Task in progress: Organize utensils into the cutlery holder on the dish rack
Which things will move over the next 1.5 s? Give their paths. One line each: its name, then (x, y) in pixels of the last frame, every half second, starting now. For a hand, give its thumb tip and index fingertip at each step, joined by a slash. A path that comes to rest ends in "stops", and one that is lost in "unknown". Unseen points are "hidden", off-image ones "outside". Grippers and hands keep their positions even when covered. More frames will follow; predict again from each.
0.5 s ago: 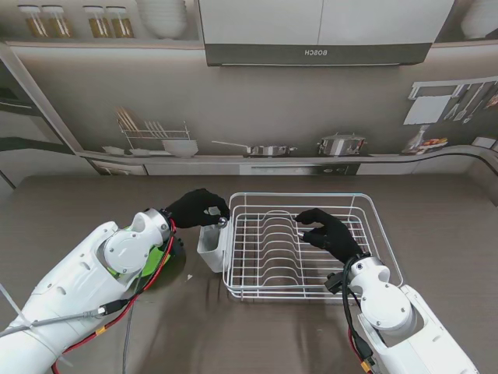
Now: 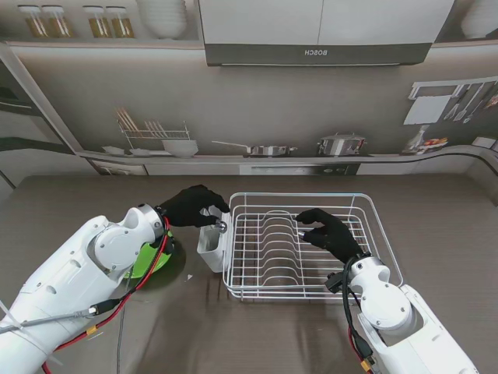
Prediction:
left black-gloved robot hand: (218, 221)/(229, 210) (216, 213)/(223, 196) (219, 226)/(223, 201) (222, 234)/(221, 208)

